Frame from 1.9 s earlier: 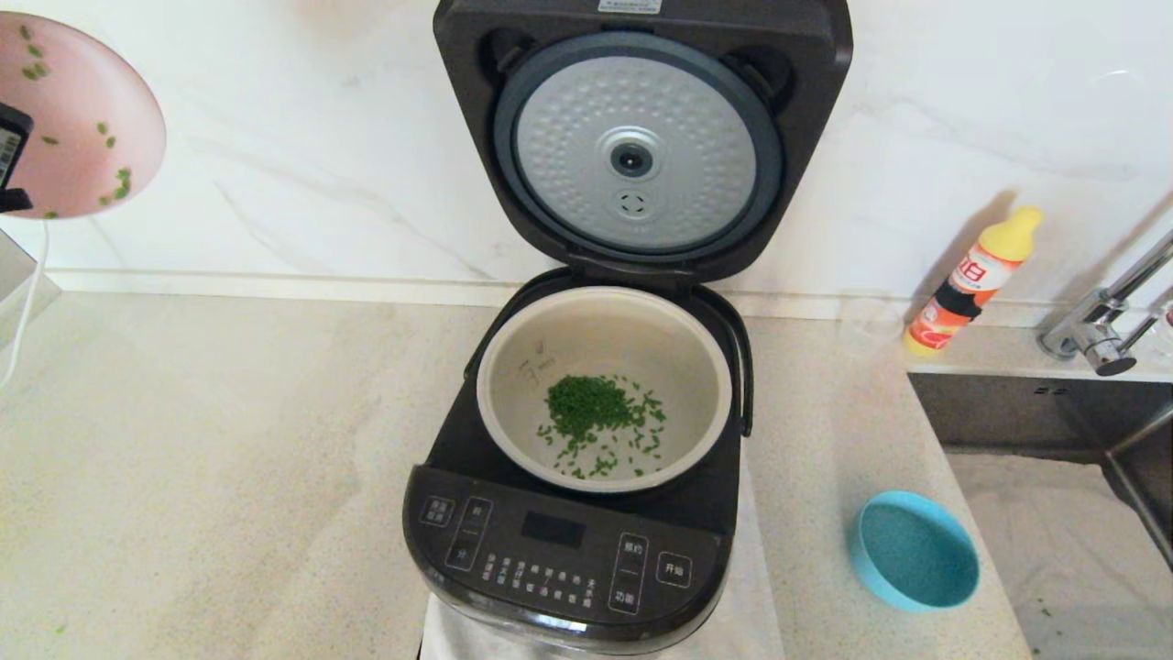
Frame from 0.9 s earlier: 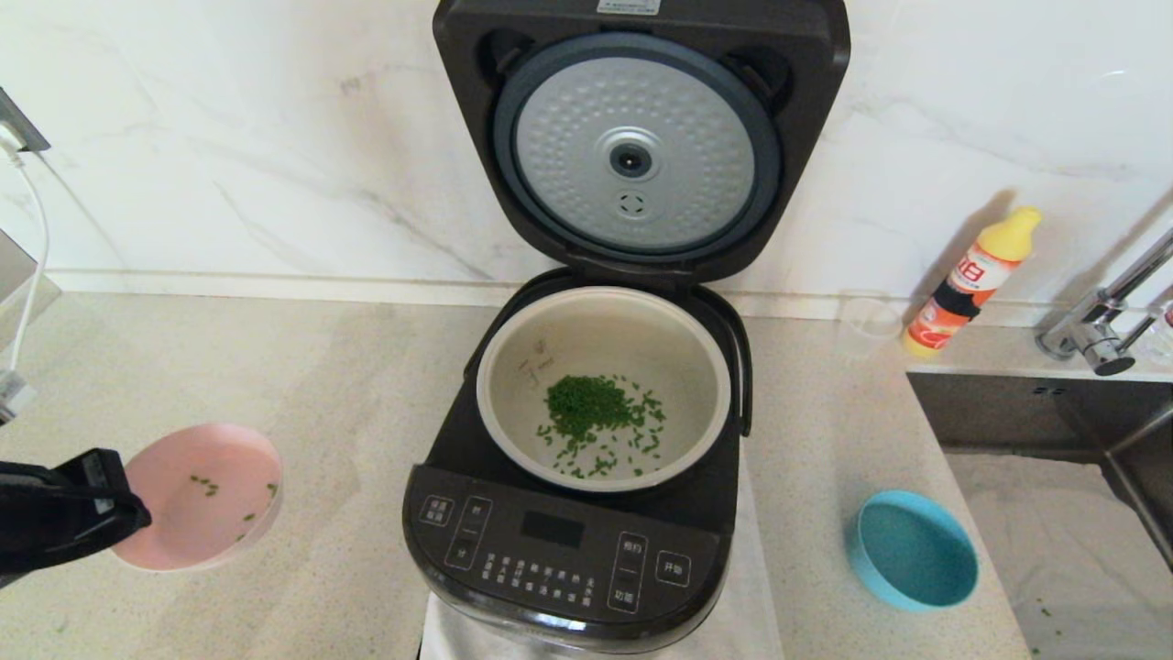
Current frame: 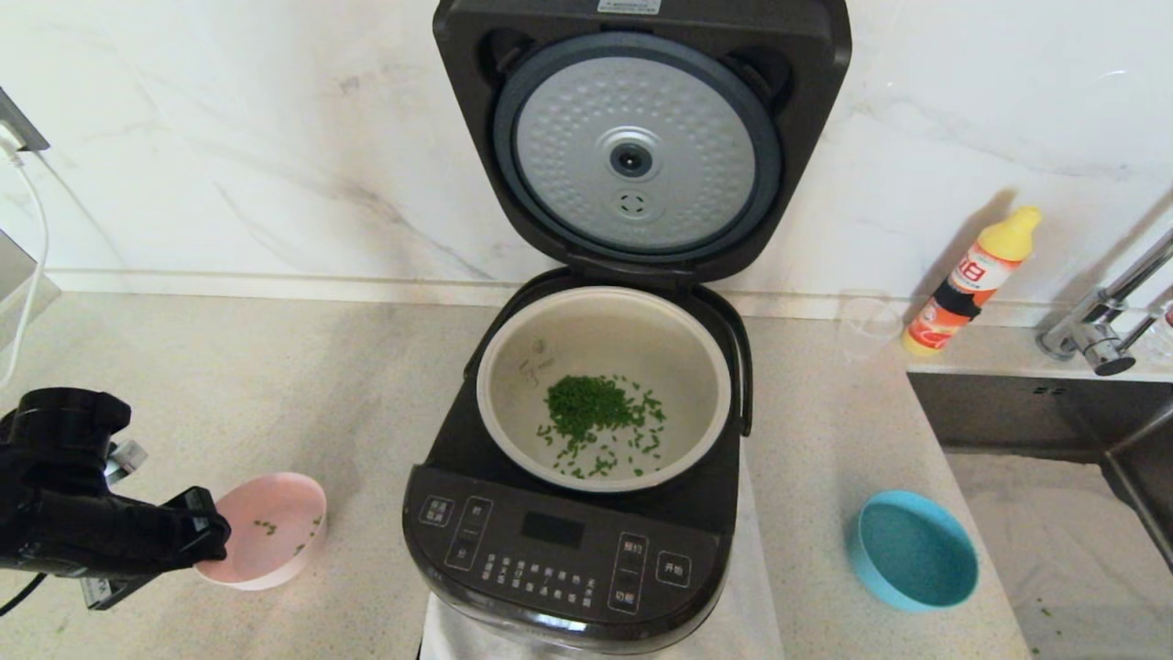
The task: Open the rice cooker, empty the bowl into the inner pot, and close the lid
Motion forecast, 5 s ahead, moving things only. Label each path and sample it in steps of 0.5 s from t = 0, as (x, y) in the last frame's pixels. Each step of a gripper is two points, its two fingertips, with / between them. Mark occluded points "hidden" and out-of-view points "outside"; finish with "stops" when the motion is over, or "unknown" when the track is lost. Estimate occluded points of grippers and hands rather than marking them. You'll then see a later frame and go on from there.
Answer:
pink bowl: (258, 532) (271, 504) (282, 497) stops
robot's left gripper: (206, 546)/(207, 546) (225, 510)/(226, 510) (226, 516)/(239, 506) (182, 488)/(239, 447) (126, 343)/(127, 342) outside outside outside (324, 476)/(325, 476) (422, 428)/(423, 428) (438, 426)/(439, 426)

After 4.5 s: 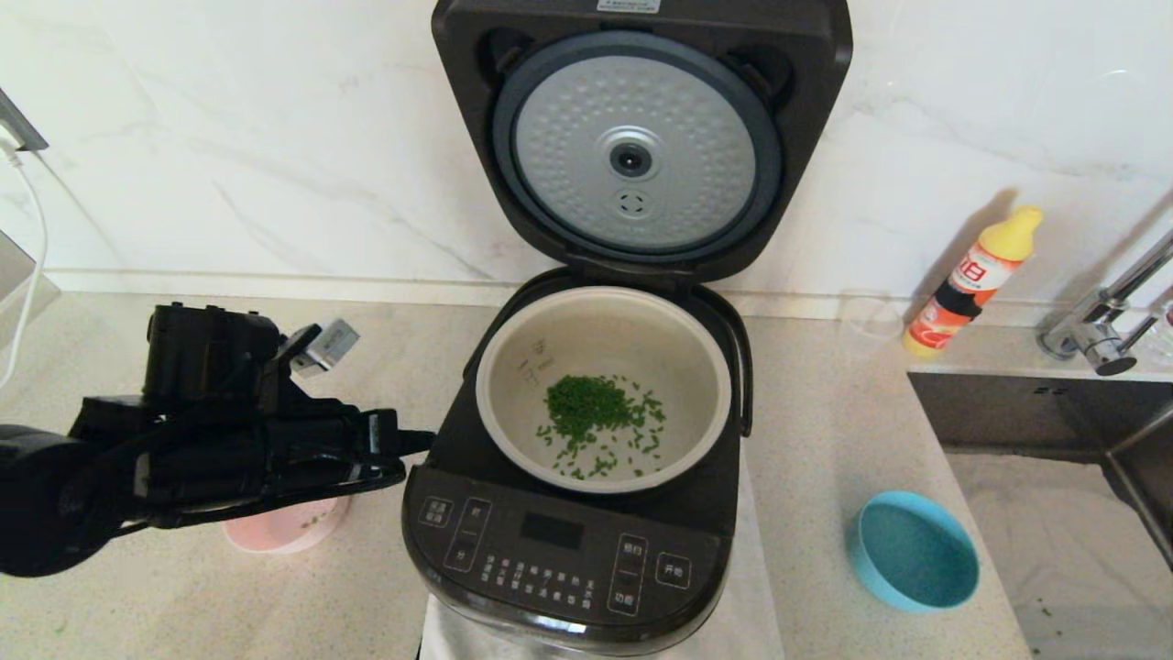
robot's left gripper: (424, 428)/(425, 428) (438, 425)/(439, 425) (447, 414)/(448, 414) (467, 442)/(468, 443) (411, 417)/(412, 416) (232, 361)/(234, 361) outside outside outside stops

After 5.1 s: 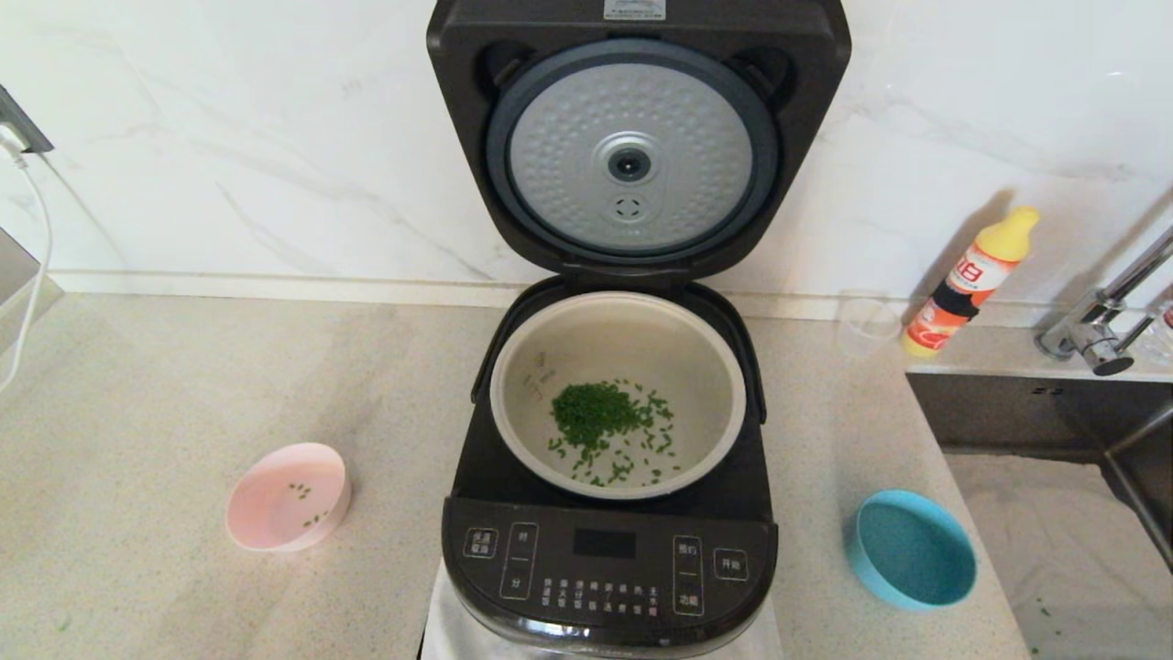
blue bowl: (913, 552) (913, 552) (913, 552) (913, 552) (913, 552) (913, 552) (913, 552) (900, 557) (898, 541) (911, 502) (924, 464)
robot's right gripper: outside outside (1018, 513)/(1019, 513) (965, 527)/(967, 527) (939, 519)/(999, 522) (903, 503)/(986, 517) (917, 511)/(975, 521) (933, 522)/(935, 523) (936, 510)/(938, 510) (957, 473)/(959, 473) (971, 413)/(973, 413)

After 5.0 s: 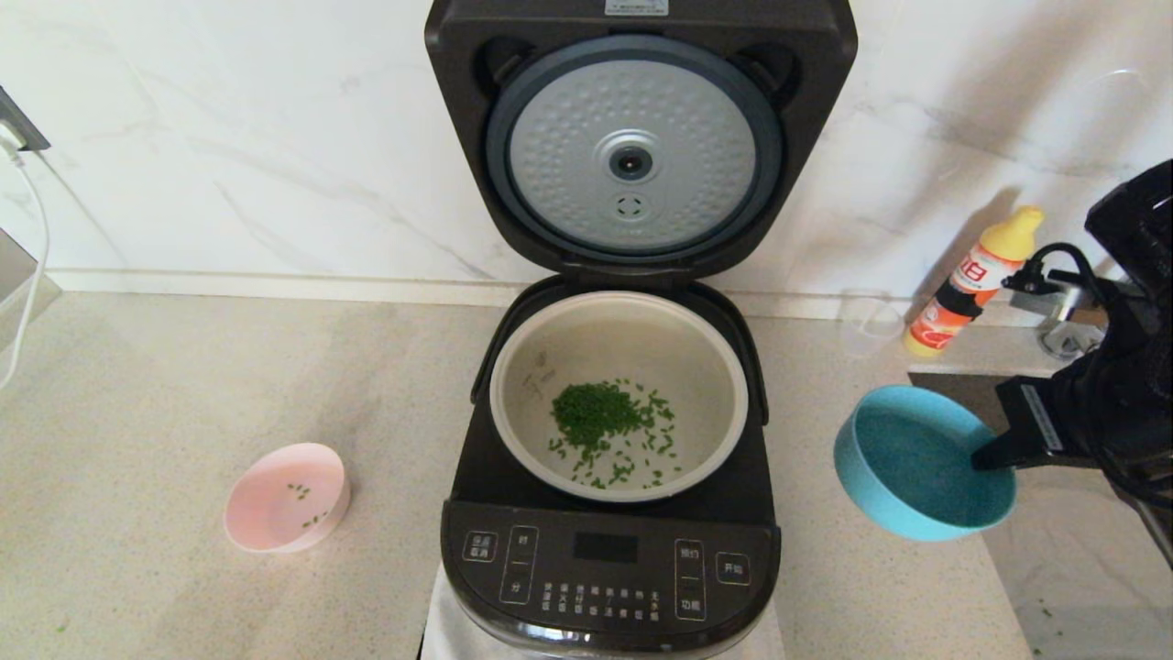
blue bowl: (924, 464) (899, 402) (813, 384) (753, 379) (701, 368) (668, 366) (634, 363) (627, 337) (620, 311) (621, 284) (620, 266)
robot's right gripper: (971, 413)/(973, 413) (950, 345)/(952, 346) (858, 323)/(860, 323) (798, 314)/(800, 314) (746, 309)/(748, 309) (710, 305)/(712, 305) (680, 307)/(682, 307) (661, 289)/(663, 289) (661, 264)/(663, 264) (675, 233)/(677, 233) (679, 208)/(681, 208)

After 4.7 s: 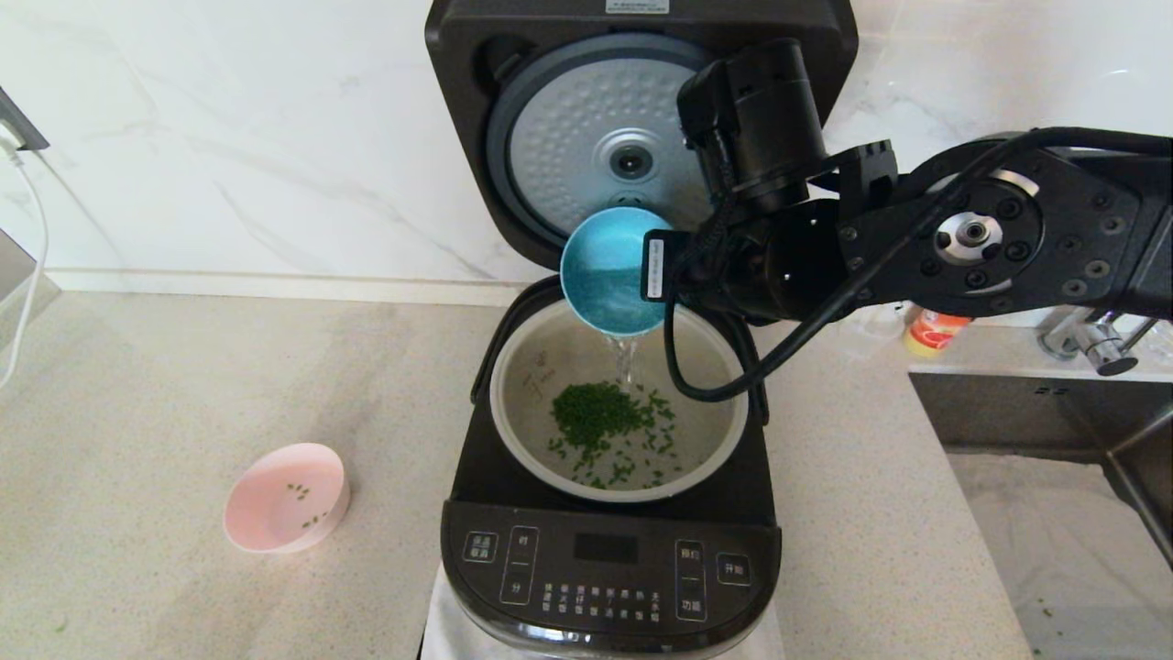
blue bowl: (623, 271) (617, 262) (611, 253) (604, 243) (609, 235) (615, 231) (611, 238) (605, 245) (599, 253) (594, 254) (586, 259)
robot's right gripper: (677, 223)/(678, 223) (676, 197)/(678, 198) (674, 189)/(676, 190) (665, 177)/(667, 178) (675, 157)/(677, 157) (685, 155)/(687, 155) (681, 163)/(683, 163) (676, 180)/(678, 180) (664, 190)/(666, 190) (669, 191)/(671, 191) (654, 198)/(657, 198)

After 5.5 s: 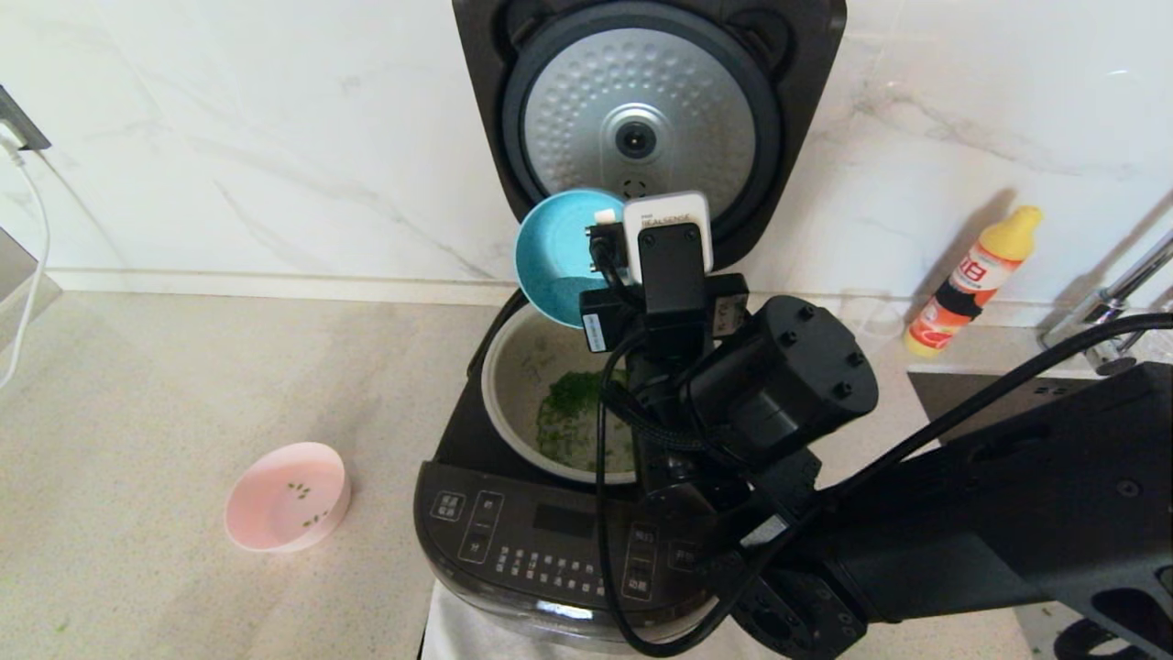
blue bowl: (583, 259) (599, 260) (615, 263) (677, 264) (850, 319) (911, 423) (902, 521) (882, 551) stops
robot's right gripper: (655, 193)/(657, 193) (669, 175)/(671, 174) (681, 184)/(683, 184) (740, 176)/(742, 175) (924, 220)/(927, 220) (1015, 361)/(1018, 361) (945, 460)/(947, 461) (911, 507)/(913, 507) (915, 513)/(917, 514) (892, 482)/(954, 499) (1013, 367)/(1078, 379)

